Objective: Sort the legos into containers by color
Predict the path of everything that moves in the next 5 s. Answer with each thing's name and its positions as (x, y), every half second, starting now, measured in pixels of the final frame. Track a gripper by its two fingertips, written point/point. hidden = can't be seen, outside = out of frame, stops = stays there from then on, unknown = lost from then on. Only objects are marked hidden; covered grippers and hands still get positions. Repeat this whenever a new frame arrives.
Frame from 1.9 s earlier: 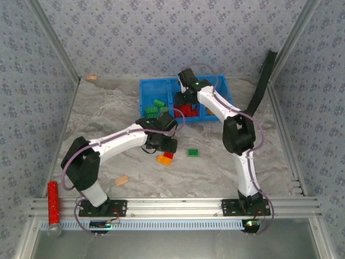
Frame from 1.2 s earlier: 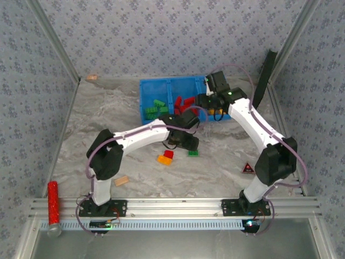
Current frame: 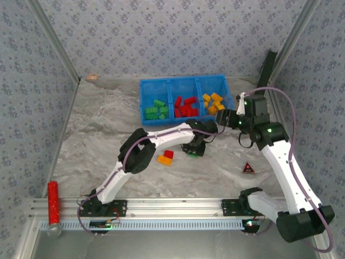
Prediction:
green lego brick: (192, 154) (186, 135) hidden (154, 110) (154, 113) (155, 112) (155, 112) (155, 112) hidden hidden (155, 112)
orange lego brick: (164, 160) (164, 160) (164, 160) (164, 160) (164, 160) (164, 160) (165, 161) (175, 163) (178, 157) (187, 157) (191, 158)
robot's left gripper: (189, 151)/(197, 153) (183, 133)/(191, 135) (159, 100)/(167, 100) (155, 106)/(162, 105) (150, 108)/(160, 107) (150, 109)/(161, 107) (148, 101)/(160, 100) (140, 102)/(153, 100) (140, 119)/(155, 118) (151, 141)/(166, 142) (156, 145)/(169, 145)
robot's right gripper: (219, 115)/(234, 118) (216, 140)/(229, 143) (194, 154)/(208, 159) (169, 144)/(182, 148) (159, 146)/(173, 149) (158, 156)/(176, 158) (159, 159)/(172, 161) (167, 163)/(177, 164) (199, 142)/(208, 145) (207, 122)/(215, 124) (197, 135)/(210, 137)

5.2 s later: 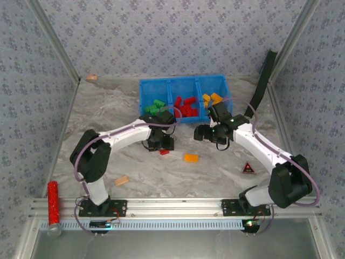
red lego brick: (164, 151) (163, 151) hidden (183, 110) stops
orange lego brick: (191, 158) (191, 158) (191, 158) (191, 158) (191, 158) (191, 158) hidden hidden hidden hidden (212, 101)
robot's left gripper: (158, 150)/(169, 149) (160, 154)/(168, 153) (170, 132)/(178, 132) (181, 104)/(189, 104) (180, 106)/(189, 106) (181, 105)/(193, 105) (183, 85)/(196, 84) (158, 78)/(172, 77) (120, 103)/(137, 103) (120, 109)/(136, 113) (120, 111)/(137, 117)
robot's right gripper: (197, 137)/(213, 140) (199, 141)/(216, 144) (198, 151)/(215, 154) (188, 153)/(206, 155) (186, 156)/(204, 156) (182, 157)/(200, 156) (187, 159)/(199, 157) (192, 159)/(203, 158) (209, 112)/(221, 112) (209, 98)/(219, 98) (207, 101)/(220, 100)

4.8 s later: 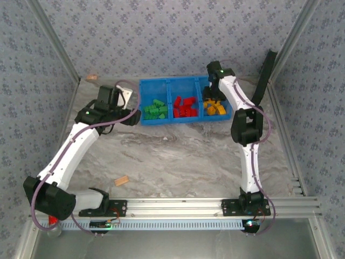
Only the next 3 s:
robot's left gripper: (120, 109)/(137, 114) (124, 109)/(140, 116) (106, 112)/(126, 115) (96, 131)/(115, 129) (97, 124)/(115, 122) stops
robot's right gripper: (208, 100)/(218, 100) (207, 101)/(222, 101) (205, 89)/(224, 88) (214, 120)/(232, 118) (220, 128)/(238, 125) (228, 123)/(247, 123) (229, 123)/(247, 123)

